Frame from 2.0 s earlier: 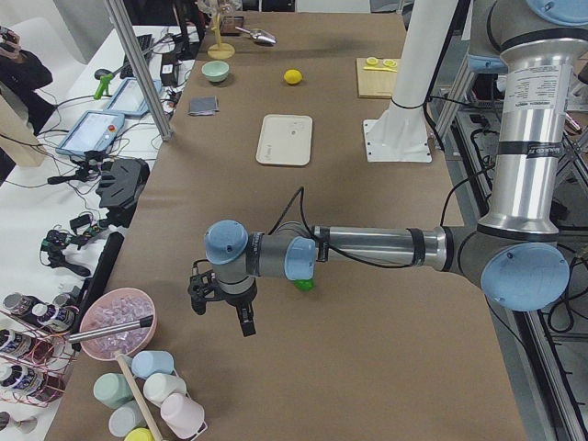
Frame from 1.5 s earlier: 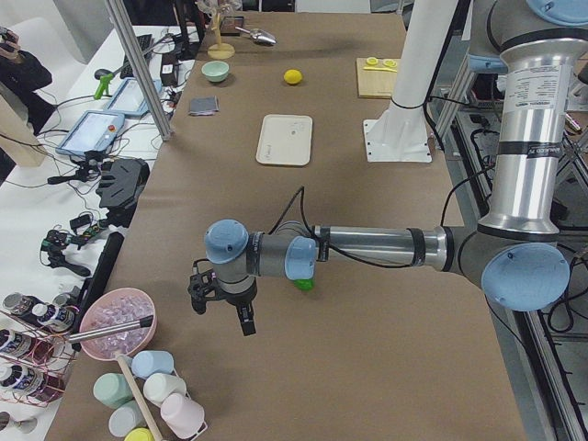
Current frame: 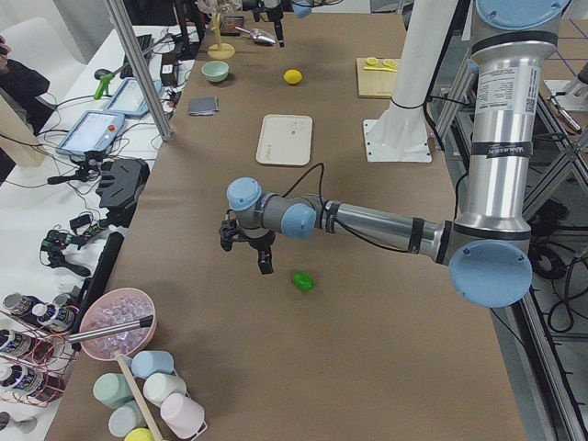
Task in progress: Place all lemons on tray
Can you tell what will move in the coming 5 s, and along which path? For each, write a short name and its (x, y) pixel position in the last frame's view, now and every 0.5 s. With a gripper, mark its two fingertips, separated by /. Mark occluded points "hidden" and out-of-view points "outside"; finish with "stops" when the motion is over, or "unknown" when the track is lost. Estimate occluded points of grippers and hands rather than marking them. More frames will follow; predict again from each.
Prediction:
yellow lemon: (293, 76) (293, 76) (293, 76) (293, 76) (293, 76) (289, 78) (282, 81) (279, 89) (281, 103) (282, 112) (283, 116)
left gripper: (266, 274)/(266, 268) (291, 278)/(292, 272) (298, 284)/(300, 276) (295, 290)/(298, 280) (292, 296)/(296, 283) (290, 298)/(295, 285) (289, 298)/(293, 284) (290, 297)/(294, 284) (295, 297)/(299, 284) (296, 293)/(301, 281) (295, 286)/(300, 274)
right gripper: (282, 47)/(281, 44) (284, 60)/(284, 56) (287, 69)/(287, 64) (290, 74)/(289, 69) (293, 80)/(292, 74) (290, 83)/(289, 77) (283, 86)/(282, 79) (280, 94)/(279, 86) (283, 108)/(281, 100) (285, 115)/(283, 108) (286, 118)/(284, 111)

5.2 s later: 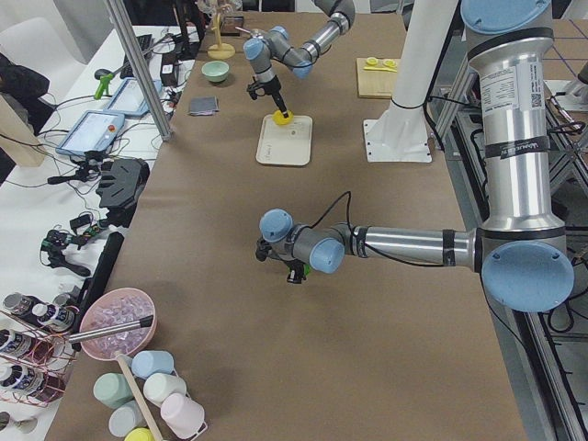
green lemon: (300, 269) (293, 228) (285, 186) (280, 155) (284, 149) (288, 143) (290, 140) stops
left gripper: (295, 283)/(300, 272) (289, 240)/(293, 230) (283, 197)/(287, 187) (279, 165)/(282, 155) (281, 160)/(283, 151) (282, 156)/(284, 147) (268, 165)/(270, 156) (239, 185)/(242, 177) (237, 234)/(238, 226) (248, 284)/(247, 278) (254, 300)/(254, 294)
right gripper: (287, 118)/(285, 112) (282, 102)/(280, 97) (277, 86)/(276, 82) (275, 70)/(274, 66) (278, 52)/(278, 48) (282, 34)/(282, 31) outside outside outside outside outside

